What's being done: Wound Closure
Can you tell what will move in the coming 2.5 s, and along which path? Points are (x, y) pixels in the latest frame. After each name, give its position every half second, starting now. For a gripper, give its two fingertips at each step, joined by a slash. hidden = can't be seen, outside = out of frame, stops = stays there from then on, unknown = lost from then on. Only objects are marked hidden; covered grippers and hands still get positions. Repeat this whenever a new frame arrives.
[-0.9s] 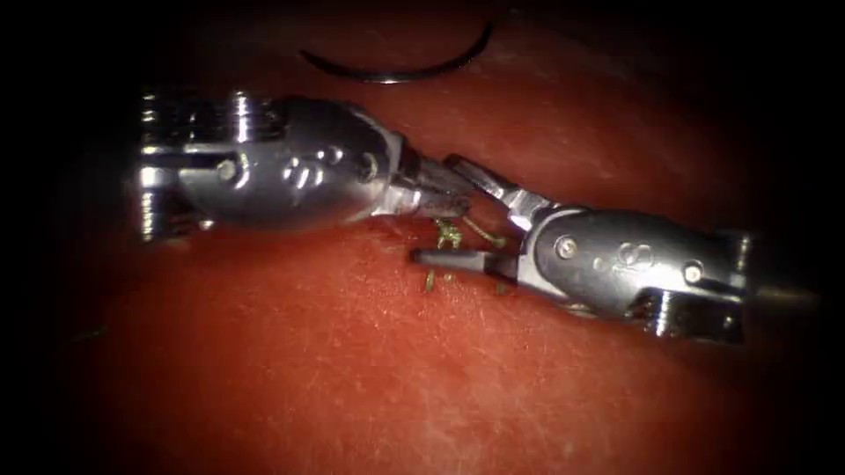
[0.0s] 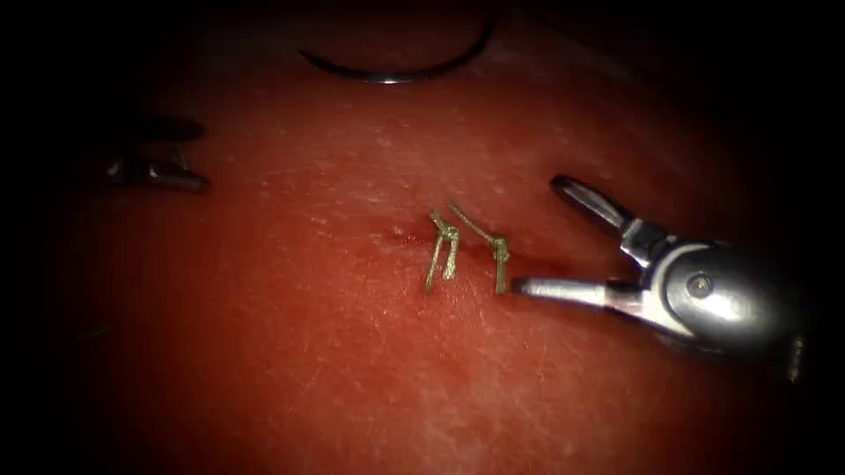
left gripper: (203, 129)/(207, 185) (174, 156)/(174, 218) outside (231, 156)/(229, 248) (267, 161)/(267, 253) (304, 166)/(305, 257)
right gripper: (553, 181)/(512, 286) (556, 181)/(516, 285) (567, 177)/(531, 282) (580, 176)/(550, 285) (588, 184)/(561, 295) (595, 191)/(572, 305)

